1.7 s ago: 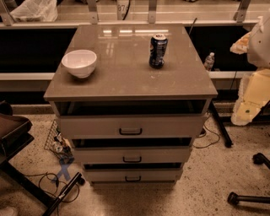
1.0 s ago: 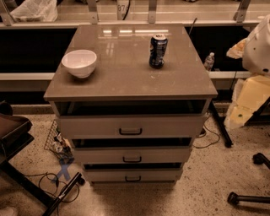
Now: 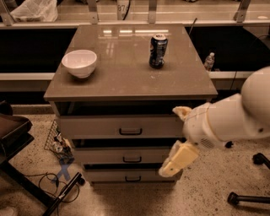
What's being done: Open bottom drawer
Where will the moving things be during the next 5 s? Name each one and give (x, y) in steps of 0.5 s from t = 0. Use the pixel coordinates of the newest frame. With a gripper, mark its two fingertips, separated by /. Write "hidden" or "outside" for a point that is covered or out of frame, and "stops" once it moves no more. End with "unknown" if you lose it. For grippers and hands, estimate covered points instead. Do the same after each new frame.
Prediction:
robot gripper with yellow fingers: (173, 110)/(162, 174) (156, 125)/(139, 183) (149, 132)/(128, 186) (149, 136)/(128, 188) (162, 145)/(145, 196) (172, 152)/(161, 204) (174, 158)/(166, 209) (171, 162)/(164, 212) (164, 165)/(156, 212) (154, 167)/(147, 210) (149, 167)/(142, 208)

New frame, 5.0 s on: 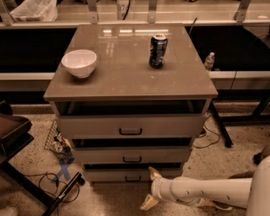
gray drawer with black handle: (133, 174) (133, 174) (133, 174) (133, 174) (133, 174) (133, 174) (133, 174) (133, 176) (132, 181) stops
robot gripper with yellow fingers: (149, 167)/(142, 208) (151, 165)/(143, 203) (152, 164)/(143, 198) (151, 164)/(142, 194) (151, 164)/(142, 193) (151, 164)/(142, 193) (148, 166)/(142, 189) (145, 170)/(142, 183) (144, 181)/(143, 188) (146, 192)/(146, 195) (146, 197)/(146, 199)

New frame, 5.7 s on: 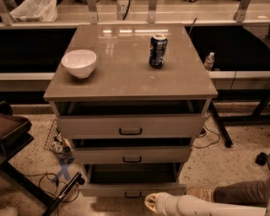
robot gripper with yellow fingers: (145, 200)/(145, 202) (148, 184)/(147, 200) (151, 174)/(149, 205) (151, 169)/(149, 211) (147, 170)/(146, 210) (145, 172)/(144, 212) (143, 176)/(142, 207) (142, 181)/(141, 198) (141, 184)/(140, 194) (141, 188)/(141, 198) (143, 192)/(143, 201)

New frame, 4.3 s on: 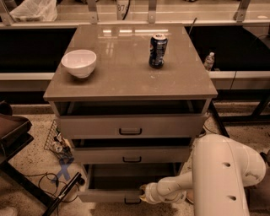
gray drawer with black handle: (132, 184) (132, 185) (132, 187) (132, 189) (132, 190) stops
robot gripper with yellow fingers: (140, 187)/(140, 197) (143, 191)/(142, 200) (143, 195)/(143, 204) (144, 200)/(143, 209) (146, 203)/(146, 213) (147, 207)/(147, 214) (148, 208)/(148, 214) (151, 201)/(150, 214) (154, 192)/(153, 214) (154, 191)/(154, 214) (154, 194)/(153, 214)

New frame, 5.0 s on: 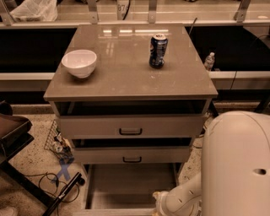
gray drawer with black handle: (132, 192) (132, 192) (132, 192) (132, 192) (132, 192) (132, 194) (132, 196) stops
robot gripper with yellow fingers: (154, 194)/(153, 214) (155, 197)/(155, 209) (156, 199)/(156, 202) (150, 196)/(150, 199) (144, 193)/(144, 196) (145, 199)/(145, 202) (146, 205)/(146, 208) (148, 210)/(148, 213) (151, 212)/(151, 214) (152, 212)/(153, 214) (151, 210)/(152, 214)

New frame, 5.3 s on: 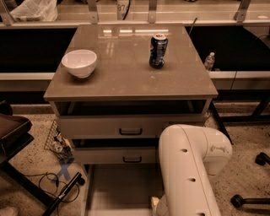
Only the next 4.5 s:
robot gripper with yellow fingers: (152, 197)/(152, 214) (152, 197)/(152, 214) (152, 197)/(152, 214) (157, 197)/(157, 213) (162, 197)/(161, 209) (169, 187)/(169, 191) (175, 175)/(176, 179) (176, 173)/(177, 177) (184, 161)/(185, 165) (191, 152)/(191, 156)

